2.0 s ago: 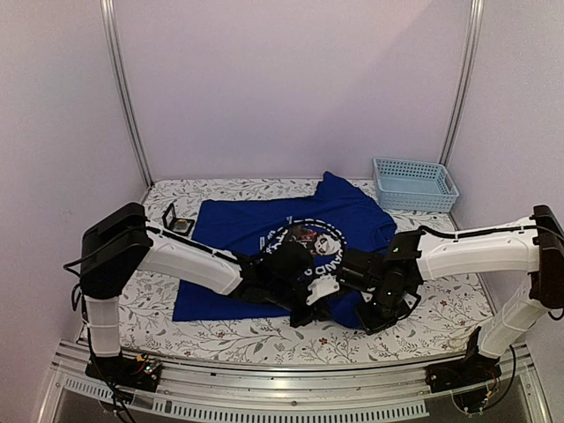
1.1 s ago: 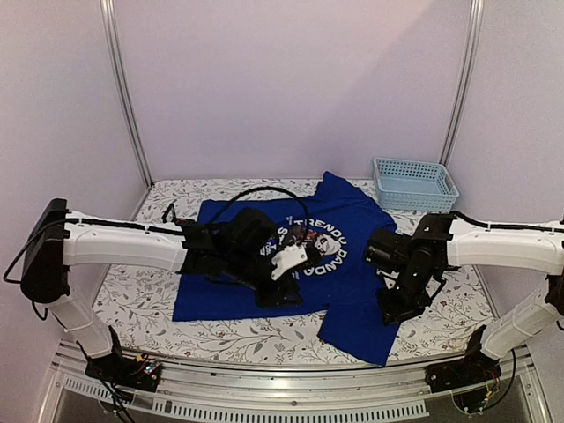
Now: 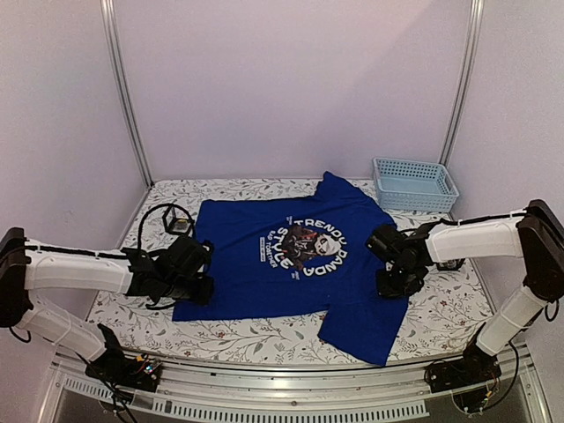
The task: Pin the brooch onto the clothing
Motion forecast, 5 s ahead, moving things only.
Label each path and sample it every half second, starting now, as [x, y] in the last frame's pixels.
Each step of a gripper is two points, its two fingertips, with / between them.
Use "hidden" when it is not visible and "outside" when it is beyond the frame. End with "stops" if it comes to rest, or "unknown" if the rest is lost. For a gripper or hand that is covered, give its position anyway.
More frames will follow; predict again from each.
robot's left gripper: [202, 287]/[213, 290] [183, 213]/[211, 214] [176, 214]/[197, 214] [172, 221]/[194, 221] [178, 224]/[197, 224] [185, 226]/[201, 227] [180, 223]/[194, 225] [177, 224]/[189, 225] [177, 224]/[188, 225] [176, 222]/[186, 223] [181, 214]/[186, 214]
robot's right gripper: [387, 292]/[394, 292] [342, 217]/[373, 214] [333, 240]/[361, 229] [331, 242]/[358, 230] [331, 241]/[358, 229] [331, 243]/[358, 232] stops

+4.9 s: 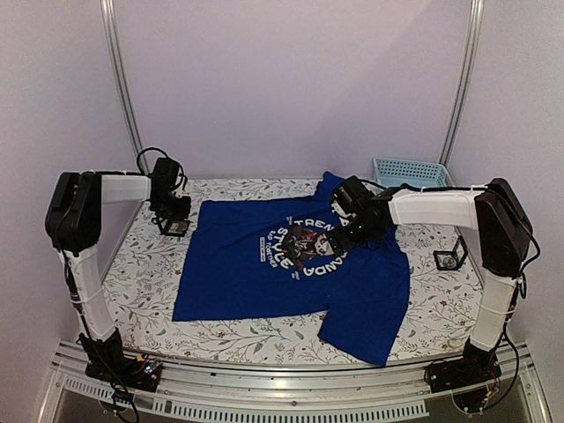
round white-backed brooch: [176, 228] [176, 228] [176, 228] [176, 228] hidden hidden [282, 208] [288, 209] stops
robot's left gripper: [180, 215]/[185, 215] [173, 220]/[190, 223] [173, 226]/[190, 228] [176, 226]/[188, 227] [175, 223]/[186, 225] [195, 194]/[207, 198] [271, 199]/[280, 212] [289, 204]/[296, 219] stops
robot's right gripper: [333, 246]/[360, 234] [332, 244]/[358, 231] [332, 244]/[358, 231] [332, 244]/[358, 231] [332, 244]/[358, 231] [325, 232]/[353, 222] [317, 200]/[342, 200] [308, 201]/[318, 206] [302, 202]/[308, 207] [294, 213]/[299, 217] [293, 217]/[293, 217]

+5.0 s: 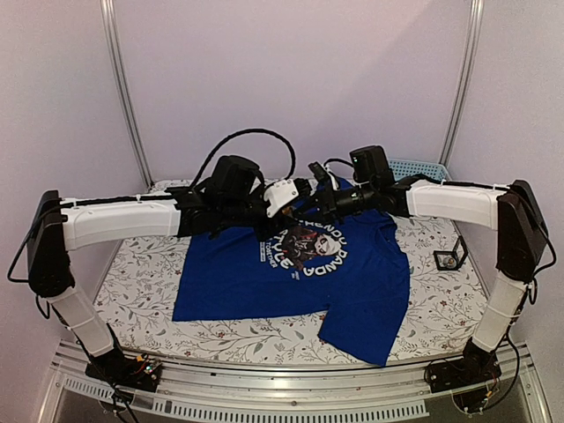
round white-backed brooch: [288, 212] [296, 212] [320, 186] [325, 162] [322, 158] [320, 156] [315, 152] [314, 155] [314, 157] [314, 157] [318, 168]
robot's left gripper: [291, 208]/[297, 223] [284, 197]/[297, 224] [270, 177]/[281, 185] [290, 158]/[298, 159] [306, 159]/[310, 159] [313, 158]/[314, 158] [311, 155]/[312, 155] [306, 163]/[306, 163] [307, 160]/[307, 160] [307, 159]/[307, 159] [299, 164]/[309, 184]
robot's right gripper: [293, 217]/[293, 217] [303, 213]/[303, 213] [329, 187]/[329, 187] [332, 164]/[332, 164] [327, 161]/[327, 161] [325, 161]/[325, 161] [322, 170]/[330, 148] [348, 122]/[359, 99] [326, 148]/[326, 143] [318, 157]/[318, 155] [319, 170]/[319, 170]

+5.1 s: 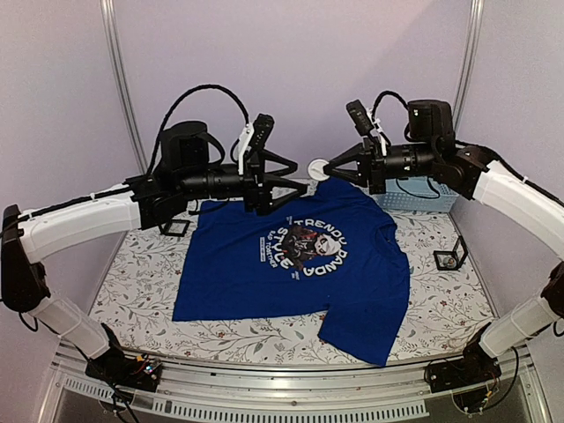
round white-backed brooch: [319, 170] [320, 201] [316, 202] [312, 194] [303, 168] [299, 152] [300, 154] [300, 156] [300, 159] [298, 169] [297, 202]
robot's left gripper: [296, 168]/[306, 190] [302, 187]/[304, 200] [309, 188]/[310, 196] [314, 196]/[314, 197] [299, 173]/[299, 174] [292, 148]/[292, 149] [294, 152]/[294, 152] [295, 154]/[295, 154] [295, 157]/[296, 157] [282, 159]/[291, 182] [280, 190]/[284, 205]
robot's right gripper: [324, 170]/[324, 170] [325, 201]/[325, 201] [319, 202]/[319, 202] [318, 199]/[318, 199] [322, 189]/[328, 170] [298, 172]/[299, 167] [296, 169]/[297, 167] [296, 169]/[297, 166] [297, 169]/[297, 169] [300, 171]/[300, 171] [306, 224]/[306, 224]

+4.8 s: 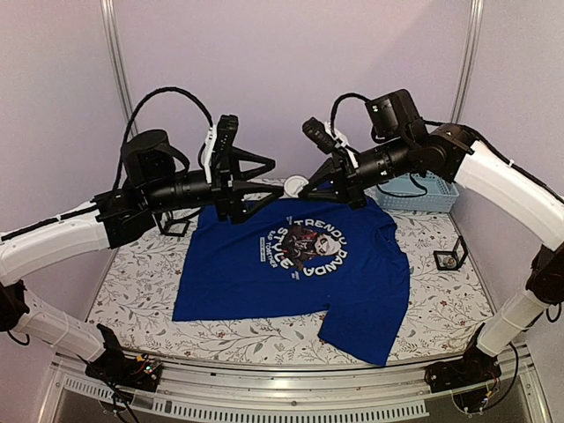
round white-backed brooch: [296, 186] [298, 219] [296, 218] [283, 213] [284, 210] [288, 209] [288, 210] [289, 210] [292, 215] [295, 219] [295, 220]
robot's left gripper: [274, 165]/[282, 191] [287, 207]/[290, 219] [291, 217]/[291, 217] [274, 215]/[274, 216] [277, 206]/[277, 206] [284, 211]/[284, 211] [285, 212]/[285, 213] [286, 213]/[286, 214] [289, 220]/[289, 220] stops
robot's right gripper: [300, 197]/[300, 196] [302, 229]/[302, 228] [297, 233]/[297, 219] [307, 245]/[316, 217] [295, 222]/[301, 198] [292, 216]/[295, 204] [292, 211]/[292, 209] [292, 213]/[294, 208] [300, 219]/[301, 211] [293, 232]/[294, 228] [293, 236]/[294, 226]

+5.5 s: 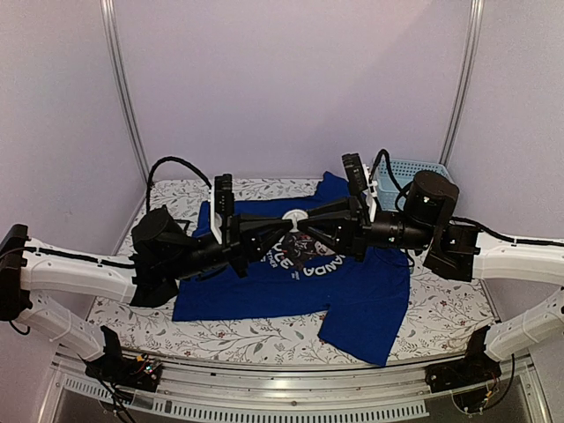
round white-backed brooch: [295, 220] [296, 221] [297, 218] [299, 216] [297, 215] [297, 223] [299, 234] [299, 234] [306, 224] [347, 279] [348, 287]
robot's left gripper: [291, 222]/[291, 223] [292, 223]/[292, 223] [293, 221]/[293, 222] [295, 217]/[295, 218] [296, 221]/[297, 221] [291, 222]/[292, 223] [295, 236]/[295, 237] [294, 236]/[294, 237] [281, 217]/[294, 237] [198, 294]/[211, 294] [189, 303]/[201, 301]
robot's right gripper: [297, 226]/[298, 218] [298, 223]/[298, 220] [298, 220]/[298, 219] [298, 215]/[299, 212] [296, 233]/[299, 221] [314, 235]/[317, 218] [304, 232]/[306, 224] [303, 235]/[303, 234] [314, 221]/[314, 221] [349, 278]/[349, 278] [350, 292]/[350, 292]

